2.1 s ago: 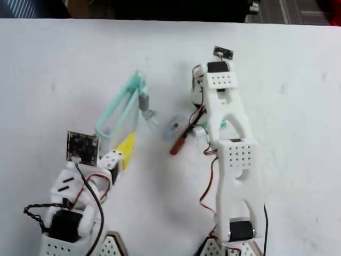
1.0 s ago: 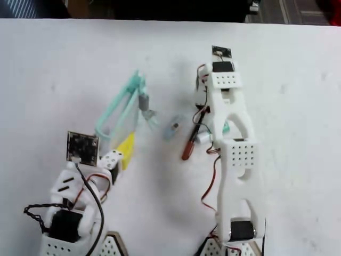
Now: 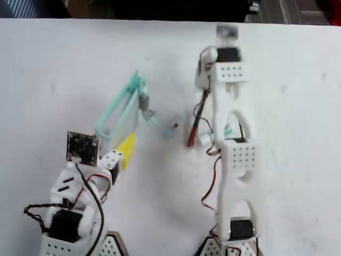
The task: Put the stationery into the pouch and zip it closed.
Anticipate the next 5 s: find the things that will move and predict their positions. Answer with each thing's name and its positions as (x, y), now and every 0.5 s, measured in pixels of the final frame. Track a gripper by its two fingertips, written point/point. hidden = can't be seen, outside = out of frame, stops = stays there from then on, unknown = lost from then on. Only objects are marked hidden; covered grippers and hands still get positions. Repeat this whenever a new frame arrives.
translucent pouch with teal zipper: (123, 114) (123, 114) (123, 114) (126, 115) (126, 115) (126, 115) (126, 115) (126, 115) (126, 115) (120, 112) (115, 110)
red and black pen: (201, 111) (211, 78) (222, 45) (194, 99) (180, 53) (111, 74) (131, 78) (128, 103) hidden hidden hidden
left gripper: (118, 128)/(134, 132) (118, 128)/(134, 132) (118, 128)/(134, 132) (122, 129)/(138, 134) (122, 129)/(138, 134) (123, 129)/(139, 134) (123, 129)/(139, 133) (123, 129)/(139, 133) (123, 129)/(139, 133) (116, 127)/(132, 131) (111, 125)/(128, 129)
right gripper: (205, 90)/(212, 92) (220, 54)/(231, 56) (235, 19)/(249, 20) (197, 73)/(212, 70) (190, 28)/(205, 25) (104, 42)/(116, 38) (124, 44)/(139, 39) (120, 66)/(149, 51) (159, 47)/(194, 41) (177, 75)/(205, 69) (175, 99)/(198, 95)

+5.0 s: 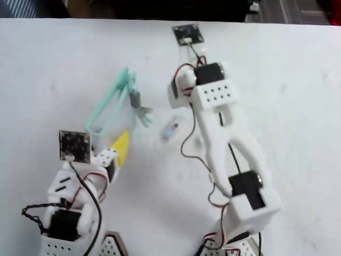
translucent pouch with teal zipper: (115, 110) (113, 109) (113, 109) (113, 109) (113, 109) (117, 111) (127, 115) (129, 116) (127, 116) (124, 115) (122, 116)
light blue eraser: (173, 128) (173, 128) (173, 128) (169, 127) (179, 107) (181, 80) (141, 65) (122, 72) (112, 80) (105, 79) (101, 86)
left gripper: (111, 125)/(128, 129) (110, 125)/(127, 128) (110, 125)/(128, 129) (110, 125)/(128, 128) (110, 125)/(127, 128) (114, 126)/(131, 130) (124, 129)/(141, 134) (126, 130)/(142, 135) (124, 129)/(141, 135) (122, 129)/(139, 134) (121, 130)/(137, 135)
right gripper: (175, 99)/(198, 95) (173, 108)/(193, 107) (165, 111)/(185, 109) (166, 116)/(180, 116) (178, 97)/(188, 100) (176, 70)/(189, 67) (129, 57)/(142, 49) (111, 68)/(122, 59) (102, 79)/(114, 69) (96, 78)/(108, 69) (92, 86)/(104, 76)

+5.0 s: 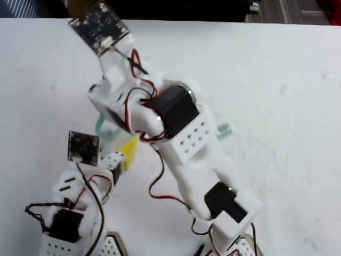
light blue eraser: (101, 86) (102, 87) (108, 82) (108, 82) (109, 82) (113, 81) (118, 81) hidden hidden hidden hidden
right gripper: (92, 86)/(104, 76) (93, 87)/(106, 78) (100, 83)/(112, 74) (100, 83)/(112, 74) (101, 82)/(113, 74) (103, 80)/(115, 71) (107, 80)/(119, 71) (117, 93)/(129, 82) (119, 101)/(135, 83) (114, 105)/(137, 76) (133, 109)/(159, 83)

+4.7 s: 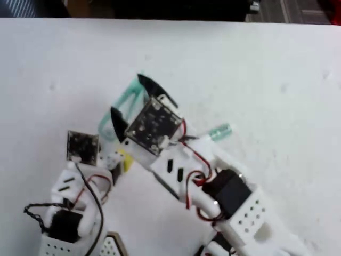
green and white glue stick: (214, 135) (214, 135) (214, 135) (214, 135) (214, 135) (214, 135) (215, 135) (219, 136) stops
right gripper: (112, 107)/(137, 74) (146, 111)/(173, 89) (181, 116)/(209, 104) (208, 119)/(237, 117) (209, 115)/(234, 121) (200, 118)/(225, 124) (206, 126)/(228, 134) (212, 129)/(230, 137) (216, 129)/(231, 137) stops

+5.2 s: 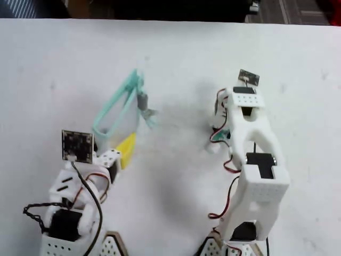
translucent pouch with teal zipper: (120, 113) (120, 113) (120, 113) (123, 114) (125, 115) (125, 115) (123, 115) (123, 114) (122, 113) (123, 111) (129, 106)
green and white glue stick: (222, 137) (221, 138) (217, 121) (199, 101) (171, 97) (120, 96) (112, 97) hidden hidden hidden hidden
left gripper: (118, 127)/(135, 132) (118, 127)/(135, 132) (118, 128)/(135, 133) (121, 129)/(137, 135) (123, 130)/(139, 136) (123, 130)/(139, 136) (122, 129)/(139, 136) (117, 126)/(136, 133) (112, 123)/(134, 131) (109, 119)/(131, 129) (109, 113)/(127, 127)
right gripper: (216, 129)/(230, 136) (215, 131)/(229, 135) (212, 115)/(225, 117) (189, 99)/(208, 92) (156, 95)/(180, 81) (107, 96)/(126, 82) (103, 97)/(118, 84) (113, 95)/(127, 88) (123, 92)/(136, 91) (135, 91)/(146, 94) (152, 90)/(159, 93)

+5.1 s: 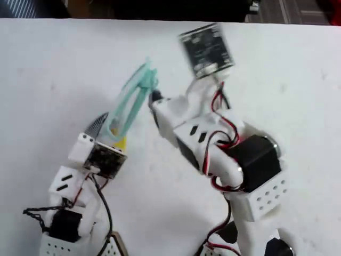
translucent pouch with teal zipper: (129, 106) (135, 106) (138, 105) (138, 104) (139, 102) (138, 103) (137, 108) (133, 115) (129, 122) (128, 136) (131, 149)
left gripper: (109, 112)/(126, 127) (117, 112)/(134, 128) (121, 112)/(137, 128) (121, 112)/(137, 128) (121, 112)/(136, 129) (121, 112)/(136, 129) (118, 113)/(135, 131) (109, 115)/(132, 135) (99, 117)/(128, 139) (107, 123)/(132, 162) (118, 131)/(143, 174)
right gripper: (155, 90)/(161, 93) (137, 103)/(144, 103) (127, 105)/(135, 104) (124, 98)/(131, 97) (121, 94)/(129, 94) (124, 98)/(132, 98) (128, 104)/(136, 102) (128, 111)/(135, 108) (128, 119)/(134, 114) (134, 129)/(139, 124) (143, 146)/(146, 138)

